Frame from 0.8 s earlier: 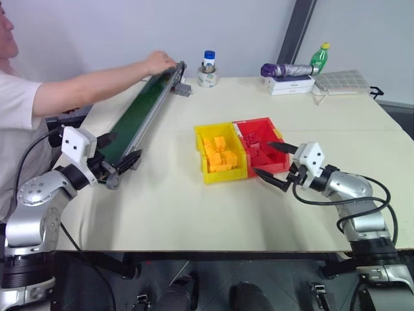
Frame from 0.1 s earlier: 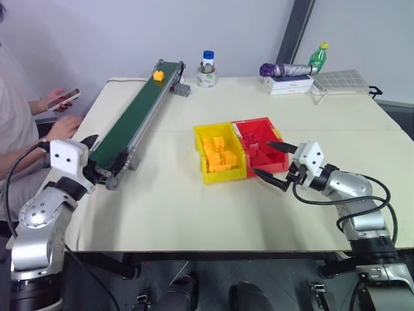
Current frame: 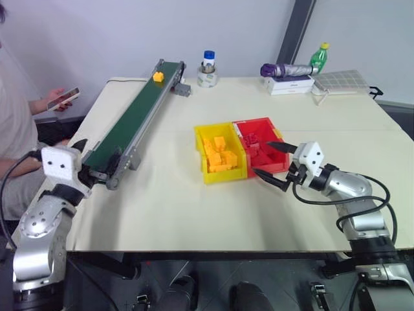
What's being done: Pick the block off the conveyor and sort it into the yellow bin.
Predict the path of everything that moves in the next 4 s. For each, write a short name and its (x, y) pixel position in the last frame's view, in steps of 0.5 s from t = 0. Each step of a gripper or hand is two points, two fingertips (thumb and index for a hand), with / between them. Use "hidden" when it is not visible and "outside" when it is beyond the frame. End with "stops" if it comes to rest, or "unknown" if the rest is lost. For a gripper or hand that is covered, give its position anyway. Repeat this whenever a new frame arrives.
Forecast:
yellow toy block: (158, 77) (155, 84) (150, 91) (144, 98) (137, 108) (130, 117) (124, 126) (147, 116) (203, 122)
left gripper: (87, 139)/(120, 148) (76, 150)/(110, 153) (73, 149)/(108, 152) (73, 146)/(109, 150) (86, 125)/(117, 131) (101, 115)/(127, 122) (110, 122)/(129, 127) (141, 112)/(155, 117) (198, 117)/(212, 122)
right gripper: (266, 143)/(253, 169) (264, 141)/(249, 165) (263, 139)/(248, 164) (263, 140)/(248, 165) (262, 140)/(247, 165) (261, 140)/(246, 165) (261, 140)/(246, 165) (260, 141)/(245, 165) (263, 142)/(248, 167)
hand on the left: (64, 89)/(71, 100) (65, 90)/(71, 102) (64, 91)/(70, 103) (61, 93)/(69, 104) (63, 94)/(69, 104) (62, 93)/(69, 104) (61, 93)/(68, 104) (64, 93)/(71, 104) (58, 96)/(66, 107)

